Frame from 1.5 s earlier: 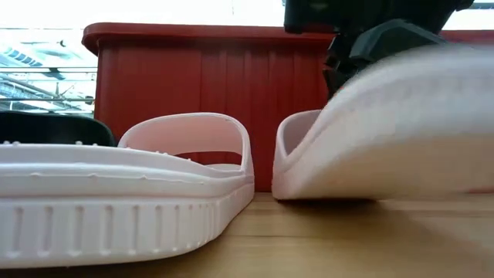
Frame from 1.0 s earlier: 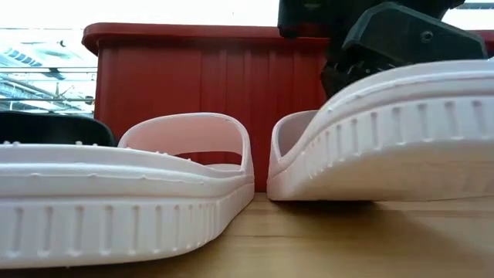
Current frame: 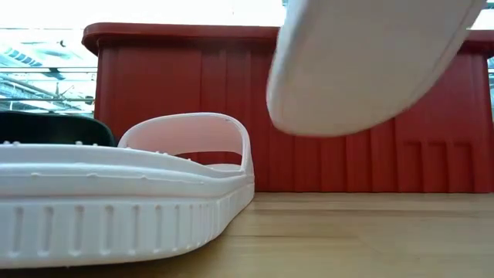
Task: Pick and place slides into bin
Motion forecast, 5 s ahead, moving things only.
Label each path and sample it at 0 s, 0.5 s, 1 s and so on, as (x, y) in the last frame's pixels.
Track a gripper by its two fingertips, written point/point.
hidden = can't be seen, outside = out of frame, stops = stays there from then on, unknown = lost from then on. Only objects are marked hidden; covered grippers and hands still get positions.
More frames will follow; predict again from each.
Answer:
pale pink slide sandal: (366, 54) hidden hidden hidden hidden (328, 13) (336, 31) hidden hidden hidden hidden
black robot gripper: outside outside outside outside outside outside (324, 37)/(329, 31) (316, 68)/(323, 62) (315, 89)/(321, 83) (322, 104)/(328, 98) (327, 119)/(333, 113)

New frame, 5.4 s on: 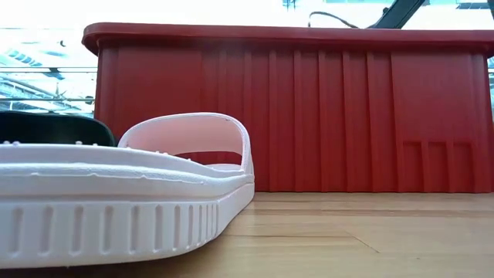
black robot gripper: (324, 130)/(330, 124) (323, 135)/(330, 129) (321, 138)/(332, 126) (320, 139)/(333, 125) (320, 138)/(334, 124) (323, 128)/(337, 115) (326, 114)/(339, 102) (328, 95)/(340, 84) (330, 72)/(341, 62) (338, 26)/(334, 15) outside

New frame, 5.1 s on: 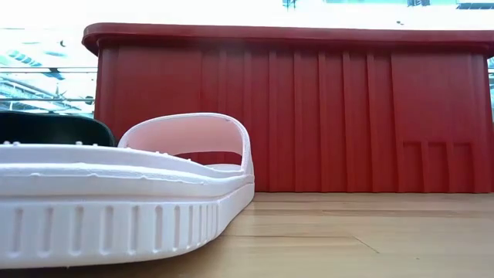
pale pink slide sandal: (125, 192) (125, 192) (125, 192) (125, 192) (125, 192) (125, 192) (125, 192) (125, 192) (125, 192) (125, 175) (133, 131)
black robot gripper: outside outside outside outside (215, 61)/(207, 43) (219, 74)/(211, 60) (218, 77)/(210, 64) (203, 78)/(191, 64) (188, 123)/(179, 115) (210, 141)/(200, 129) (216, 133)/(207, 124)

